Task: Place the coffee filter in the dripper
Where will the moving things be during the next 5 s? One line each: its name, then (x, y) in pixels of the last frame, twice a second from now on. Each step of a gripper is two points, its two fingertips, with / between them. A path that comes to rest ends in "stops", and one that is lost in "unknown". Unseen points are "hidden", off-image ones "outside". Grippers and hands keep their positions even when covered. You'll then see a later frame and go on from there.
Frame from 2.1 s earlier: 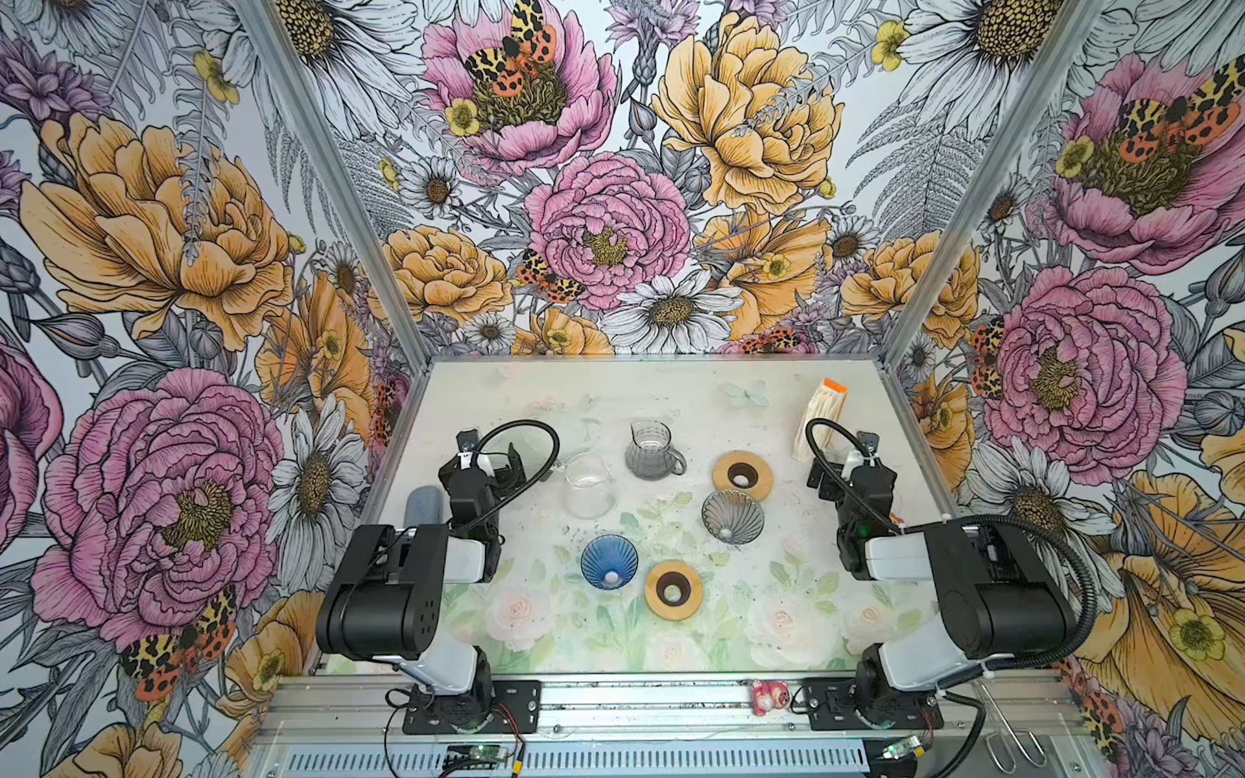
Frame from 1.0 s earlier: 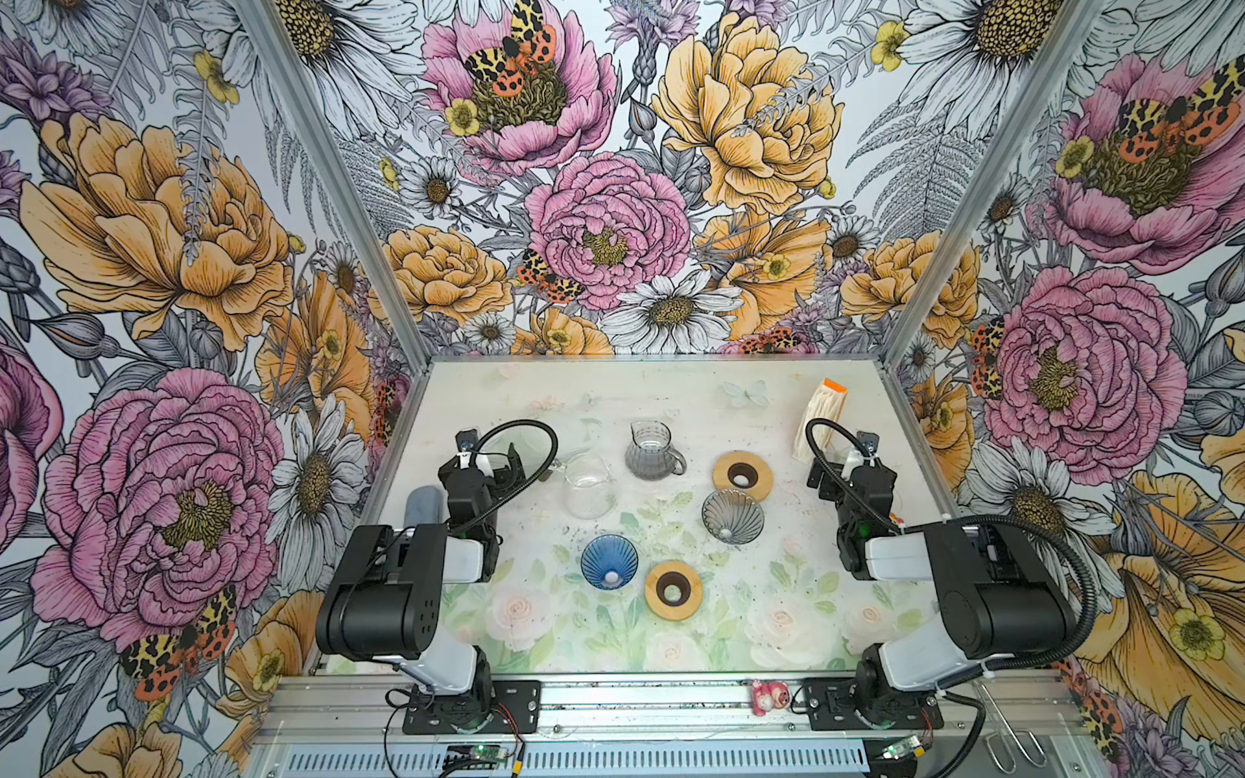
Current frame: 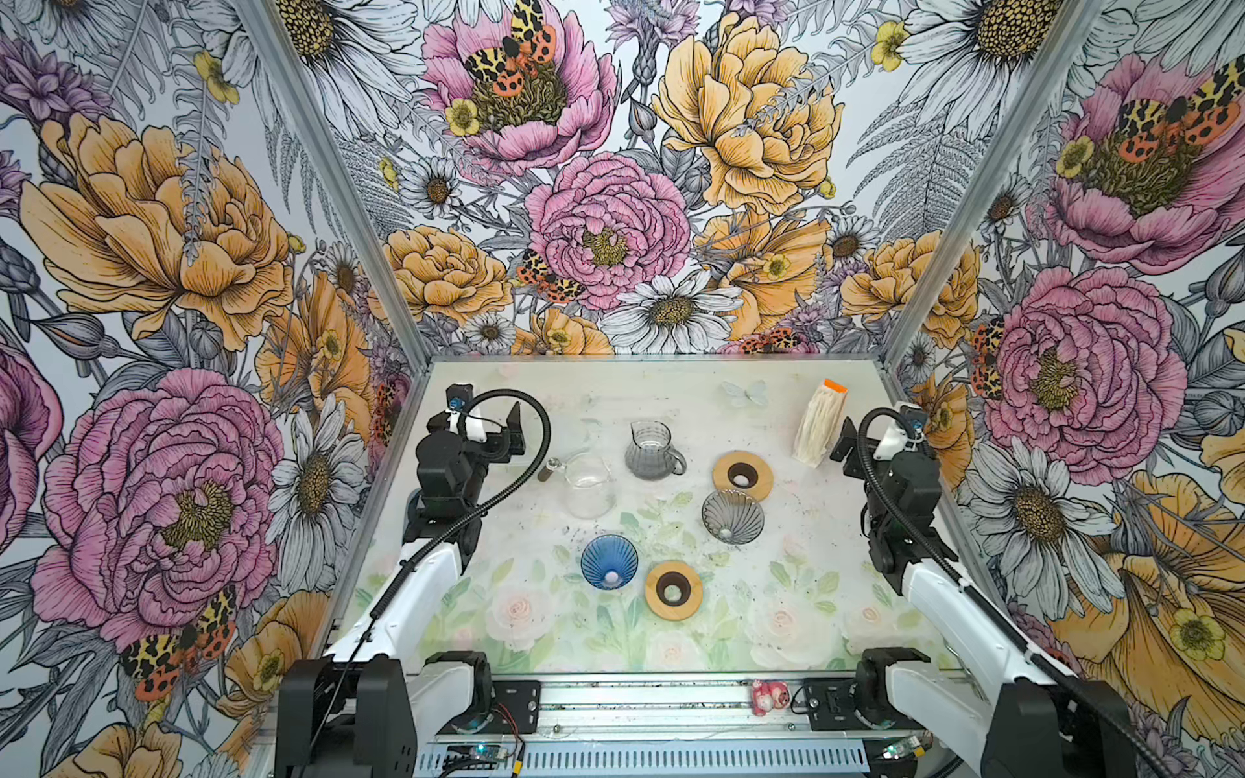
robot's left gripper: (463, 404)/(517, 406) (496, 413)/(548, 431) (517, 447)/(563, 471) (535, 460)/(577, 489) (536, 462)/(578, 493) (537, 465)/(578, 495) stops
robot's right gripper: (848, 420)/(903, 434) (815, 425)/(860, 433) (767, 479)/(801, 483) (730, 544)/(763, 544) (706, 577)/(739, 573) (687, 589)/(719, 584) (682, 591)/(709, 589) (679, 587)/(699, 586) (679, 589)/(696, 587) (682, 586)/(696, 585) (686, 580)/(700, 578)

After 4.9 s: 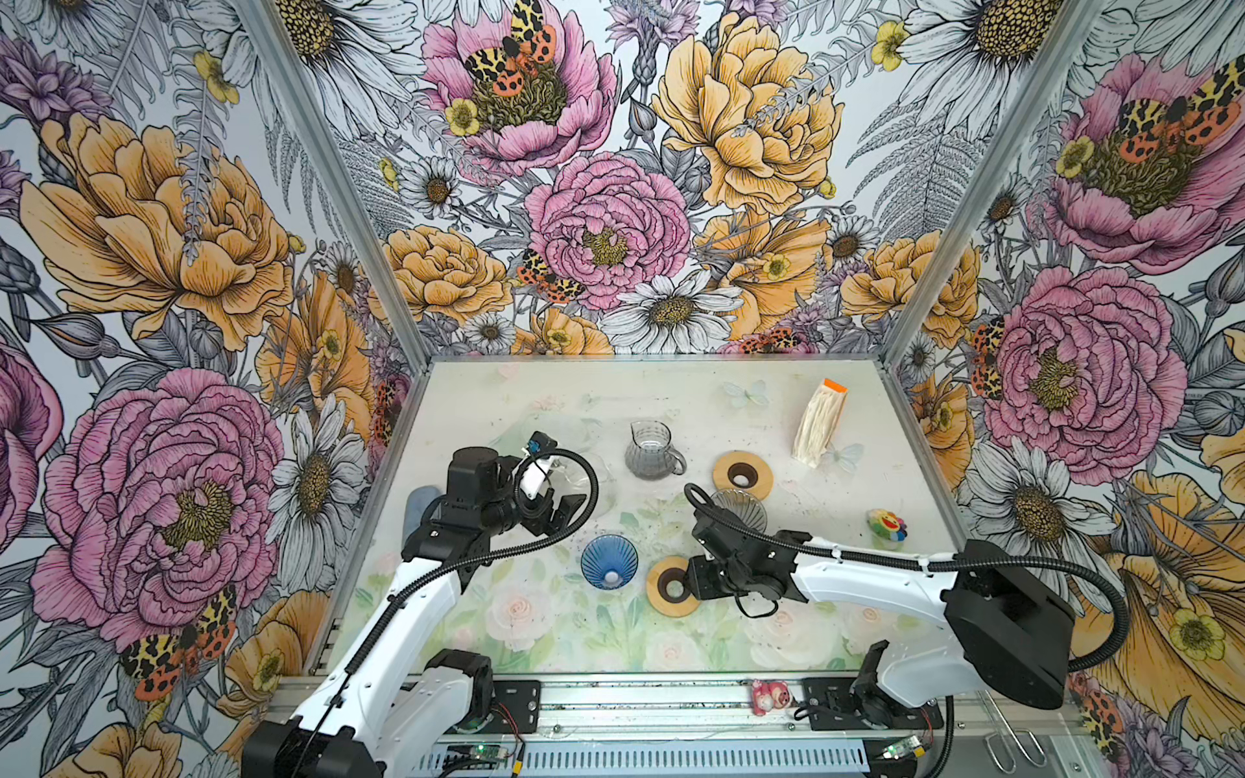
wooden ring dripper holder: (673, 585) (675, 580) (669, 578) (669, 560) (669, 504) (636, 475) (603, 445) (591, 449) (586, 457) stops
robot's left gripper: (544, 469)/(584, 498) (545, 463)/(585, 492) (544, 463)/(584, 492) (543, 463)/(583, 491) (541, 445)/(582, 475) (525, 441)/(570, 467) (512, 437)/(558, 458) stops
robot's right gripper: (685, 583)/(699, 581) (687, 576)/(700, 573) (680, 573)/(694, 570) (682, 555)/(695, 551) (680, 501)/(693, 497) (628, 465)/(641, 460) (613, 442)/(625, 439) (604, 449)/(616, 446) stops

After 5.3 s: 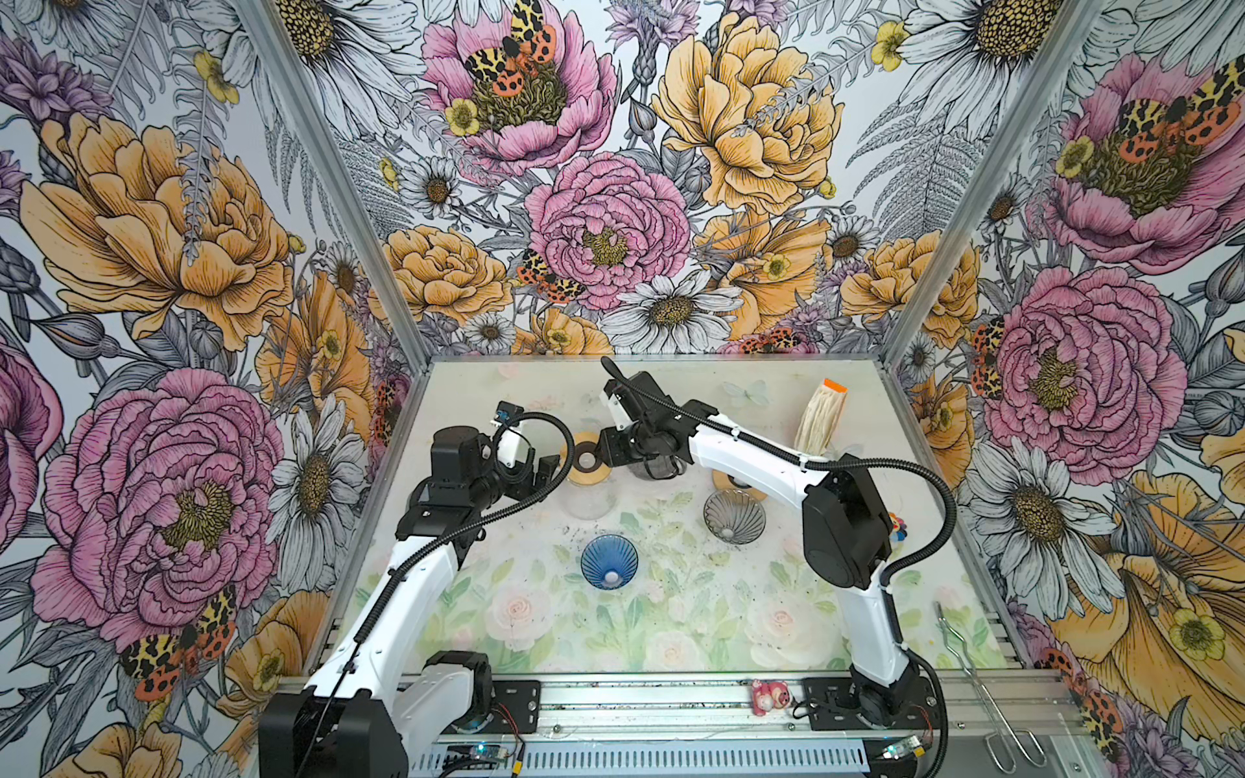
robot's left gripper: (510, 442)/(557, 459) (510, 442)/(557, 459) (510, 442)/(557, 459) (510, 442)/(557, 459) (510, 443)/(557, 460) (513, 446)/(559, 463) (505, 426)/(556, 444) (524, 466)/(577, 475) (537, 512)/(587, 505) (551, 560)/(593, 548) (567, 571)/(597, 562)
robot's right gripper: (598, 452)/(612, 449) (595, 445)/(609, 443) (601, 452)/(615, 451) (600, 449)/(614, 448) (598, 456)/(614, 455) (595, 456)/(617, 453) (603, 440)/(638, 430) (638, 471)/(679, 447) (654, 505)/(691, 478) (656, 525)/(691, 499) (649, 533)/(682, 506)

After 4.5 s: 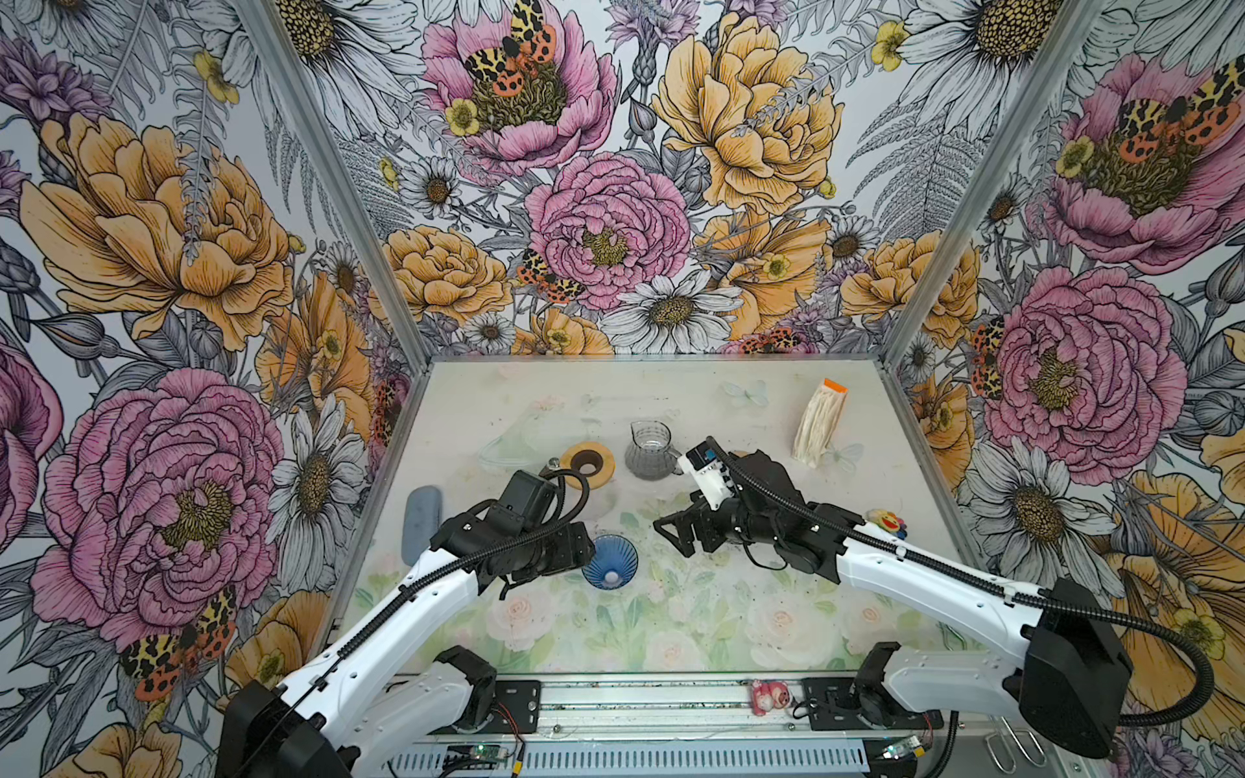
blue ribbed glass dripper: (609, 560) (609, 560) (609, 560) (609, 560) (609, 560) (614, 555) (619, 533) (612, 499) (595, 460) (590, 452) (588, 453)
robot's left gripper: (552, 563)/(593, 552) (568, 571)/(597, 562) (580, 573)/(598, 568) (583, 574)/(595, 571) (590, 568)/(596, 566) (595, 564)/(598, 564) (602, 539)/(604, 539) (596, 502)/(598, 502) (576, 463)/(578, 463) (571, 457)/(574, 457) (568, 455)/(571, 455)

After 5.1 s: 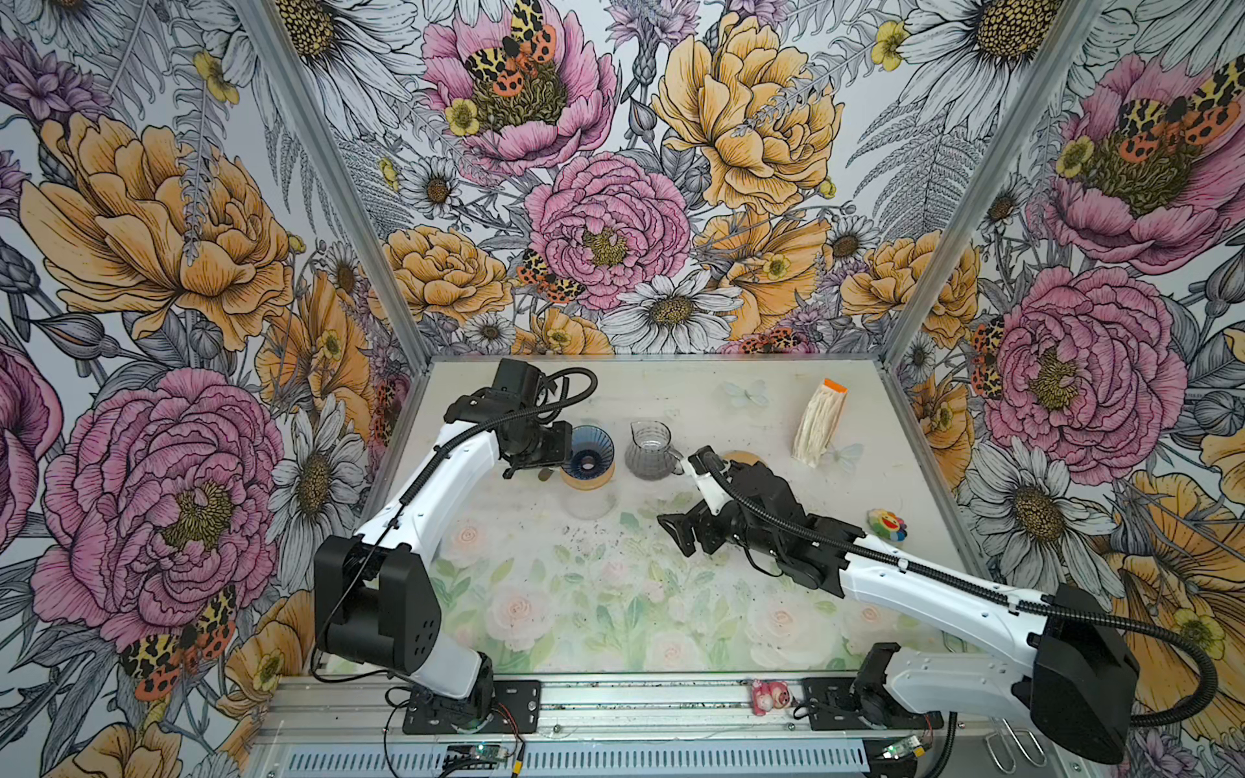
wooden ring dripper holder: (588, 465) (588, 469) (589, 477) (589, 486) (595, 499) (602, 514) stops
blue ribbed glass dripper: (588, 453) (588, 455) (588, 463) (588, 473) (593, 486) (600, 499) stops
clear glass carafe: (586, 484) (588, 486) (588, 494) (589, 504) (594, 515) (600, 528) stops
robot's left gripper: (568, 456)/(571, 456) (569, 459)/(571, 459) (570, 467)/(572, 467) (571, 477)/(573, 477) (579, 489)/(581, 489) (582, 503)/(584, 503) (577, 501)/(587, 502) (566, 481)/(579, 481) (566, 493)/(576, 492) stops
robot's right gripper: (660, 518)/(698, 488) (660, 518)/(699, 488) (660, 518)/(699, 488) (660, 518)/(699, 488) (656, 512)/(695, 484) (651, 510)/(689, 481) (643, 500)/(682, 472) (628, 480)/(663, 457) (626, 491)/(655, 475) (621, 492)/(644, 480) (618, 489)/(637, 481)

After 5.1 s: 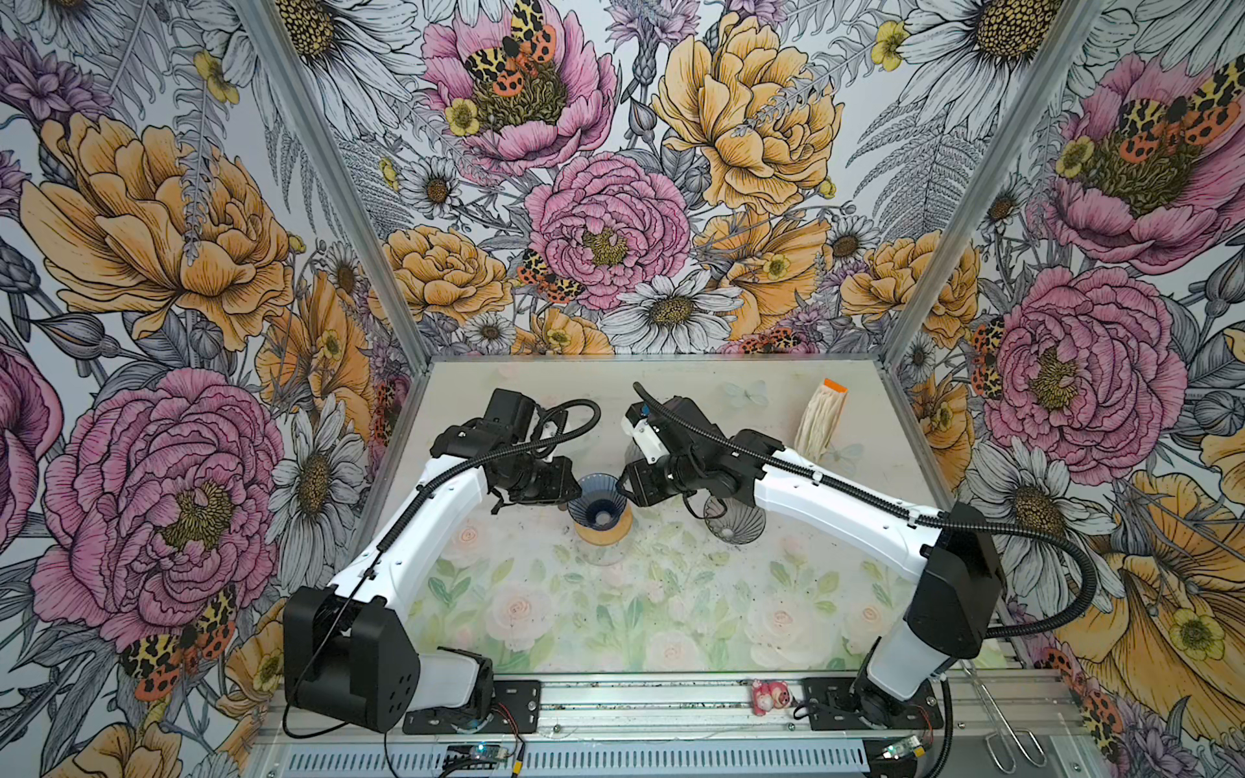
robot's left gripper: (575, 494)/(580, 494) (577, 494)/(582, 494) (581, 496)/(584, 496) (582, 494)/(585, 494) (583, 493)/(586, 493) (586, 494)/(588, 494) (587, 494)/(589, 494) (587, 494)/(590, 494) (587, 490)/(593, 490) (578, 483)/(594, 483) (571, 447)/(600, 448)
robot's right gripper: (618, 488)/(635, 482) (617, 490)/(629, 486) (617, 489)/(627, 485) (617, 489)/(626, 485) (619, 486)/(627, 484) (620, 489)/(627, 487) (620, 491)/(628, 489) (620, 491)/(628, 488) (622, 496)/(635, 492) (620, 489)/(641, 482) (647, 454)/(673, 444)

